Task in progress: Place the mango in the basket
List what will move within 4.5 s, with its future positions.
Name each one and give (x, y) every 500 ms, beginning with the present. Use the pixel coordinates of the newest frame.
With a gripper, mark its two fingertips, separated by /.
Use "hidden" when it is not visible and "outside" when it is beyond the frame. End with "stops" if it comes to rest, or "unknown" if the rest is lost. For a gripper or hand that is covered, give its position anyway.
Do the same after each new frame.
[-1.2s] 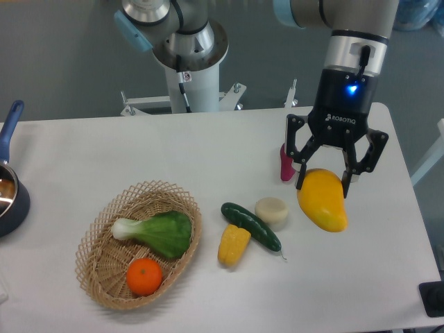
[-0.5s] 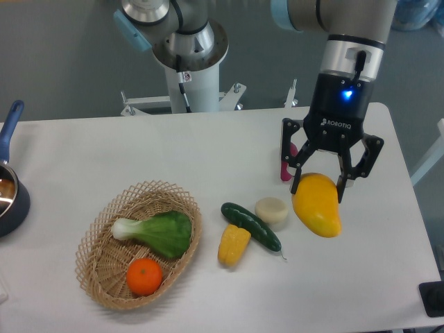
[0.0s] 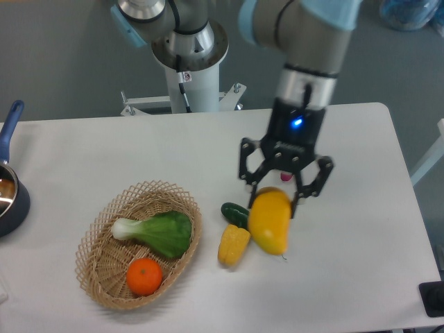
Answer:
yellow mango: (270, 221) (201, 230) (157, 237) (141, 240) (142, 241) (143, 243) (145, 242) stops
gripper: (286, 216)/(264, 211) (213, 230)/(194, 227) (169, 236)/(153, 231) (163, 236)/(149, 230) (164, 239)/(150, 234) (167, 242)/(149, 235) (177, 242)/(146, 231) (180, 243)/(143, 230) (180, 242)/(141, 229) (261, 234)/(207, 231)

